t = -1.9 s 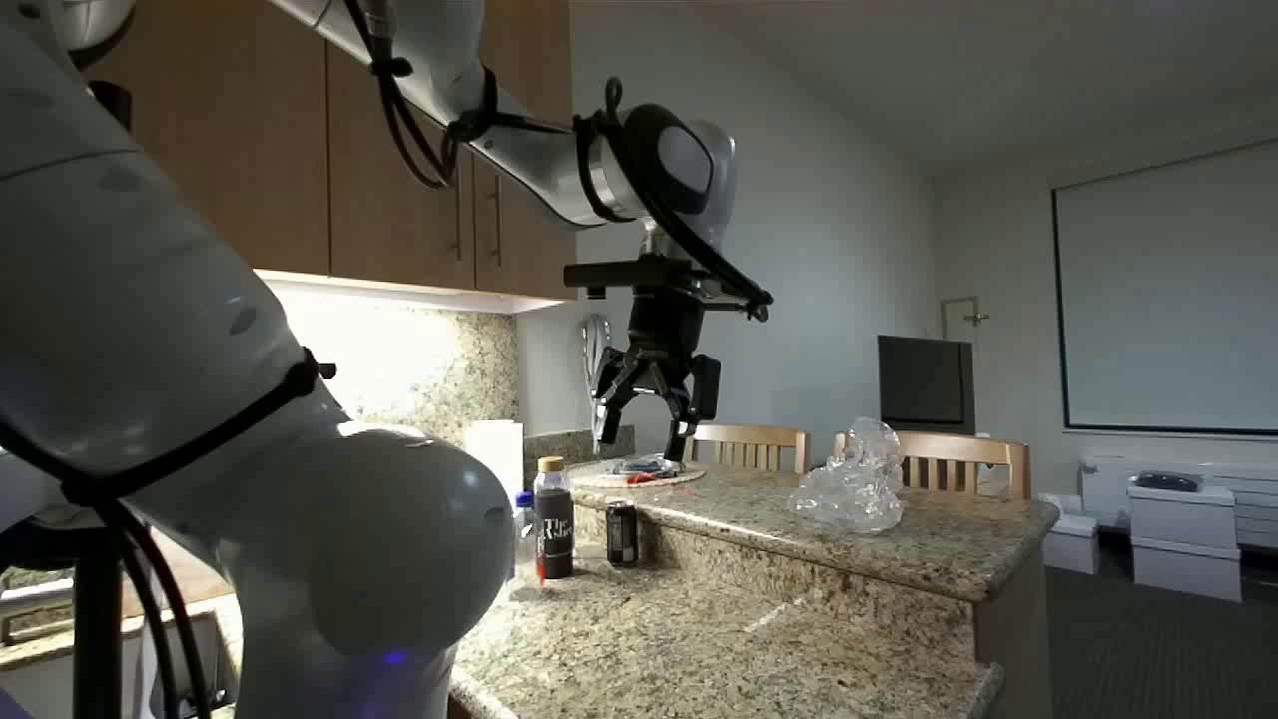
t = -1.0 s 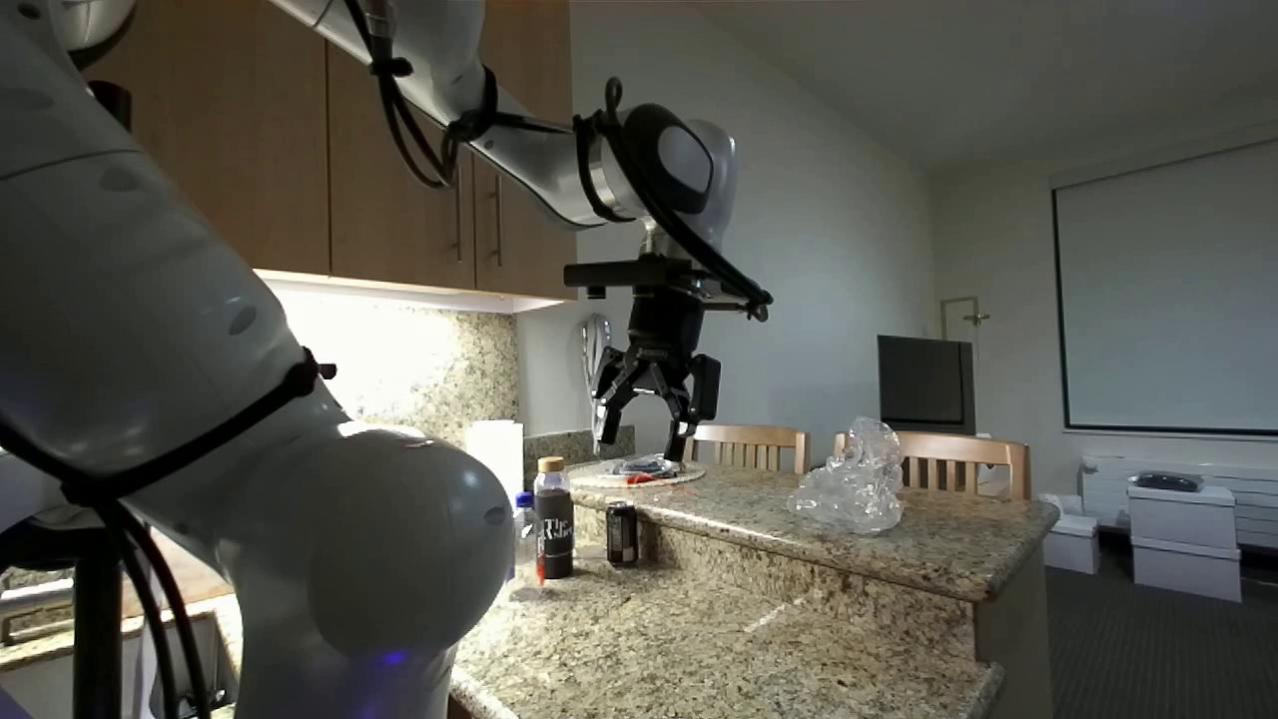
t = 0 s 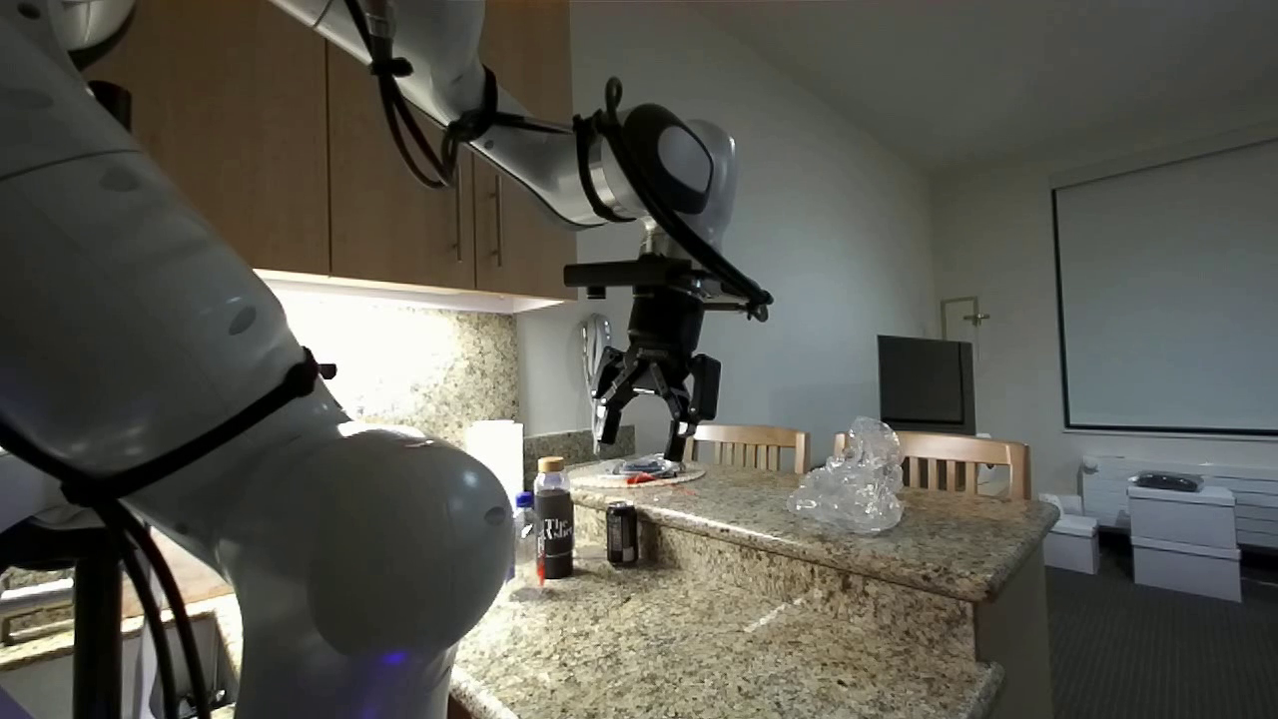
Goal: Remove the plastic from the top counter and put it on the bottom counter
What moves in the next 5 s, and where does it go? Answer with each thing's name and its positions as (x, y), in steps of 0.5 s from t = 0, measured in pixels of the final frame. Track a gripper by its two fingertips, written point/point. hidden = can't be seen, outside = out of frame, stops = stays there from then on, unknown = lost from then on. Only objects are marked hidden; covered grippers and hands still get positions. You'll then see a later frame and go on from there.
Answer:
gripper: (671, 461)/(610, 446) (682, 461)/(621, 447) (759, 493)/(700, 478) (791, 505)/(734, 492) (804, 482)/(747, 472) (837, 442)/(782, 439) (862, 435)/(808, 438) (864, 435)/(811, 433) (880, 476)/(829, 472) (883, 489)/(849, 486) (870, 469)/(862, 468)

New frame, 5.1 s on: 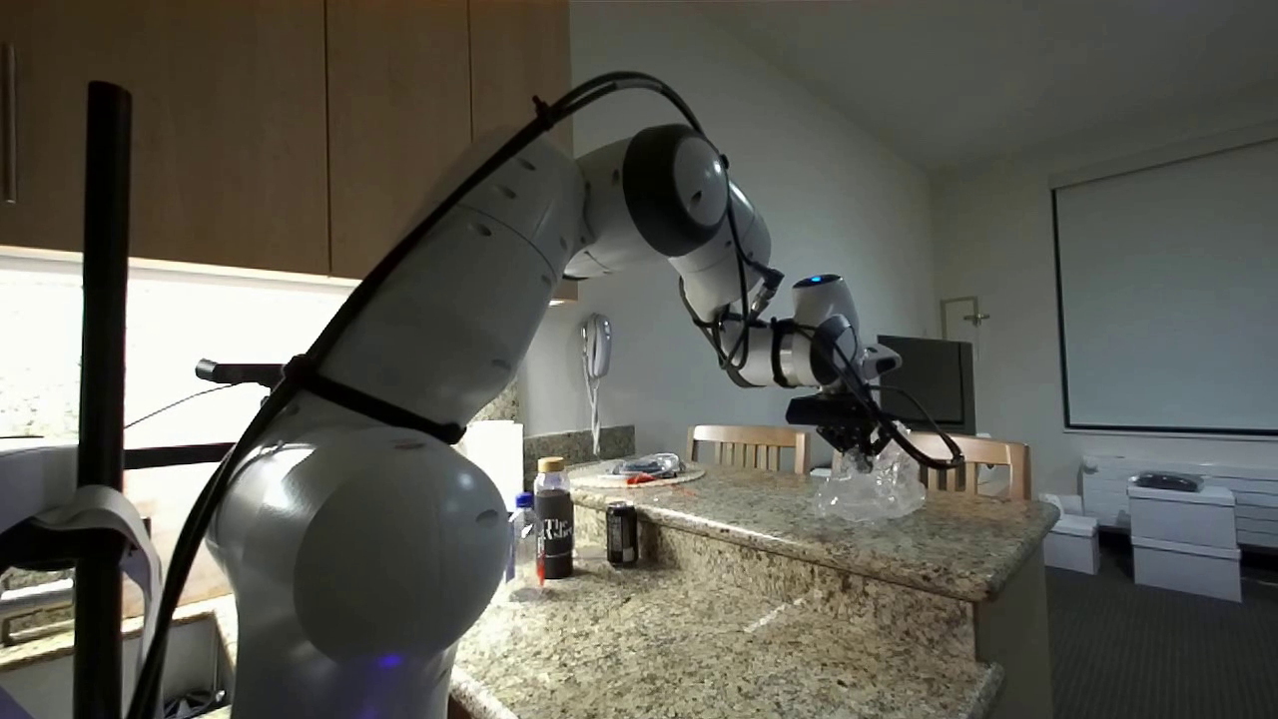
clear crumpled plastic bag: (871, 477) (855, 453) (839, 429) (823, 416) (807, 409) (740, 405) (665, 451) (658, 532) (657, 553) (655, 578) (653, 619)
gripper: (868, 470)/(865, 470) (863, 457)/(858, 456) (843, 417)/(837, 416) (827, 388)/(822, 388) (805, 391)/(800, 391) (745, 381)/(740, 380) (676, 423)/(670, 421) (665, 500)/(660, 499) (666, 521)/(660, 519) (664, 543)/(658, 542) (659, 584)/(649, 582)

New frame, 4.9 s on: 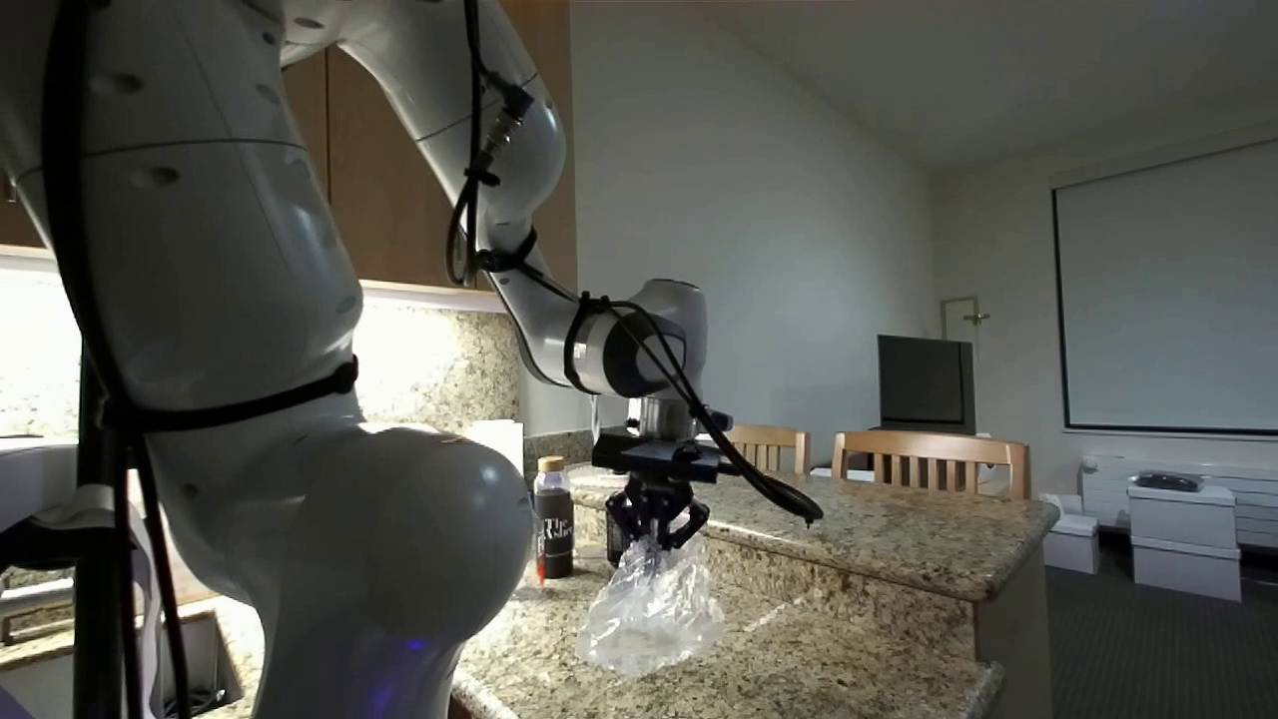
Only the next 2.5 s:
clear crumpled plastic bag: (651, 613) (658, 633) (667, 629) (681, 634) stops
gripper: (655, 575)/(650, 574) (675, 592)/(641, 587) (688, 562)/(625, 553) (682, 496)/(618, 490) (680, 486)/(616, 478) (693, 479)/(627, 475)

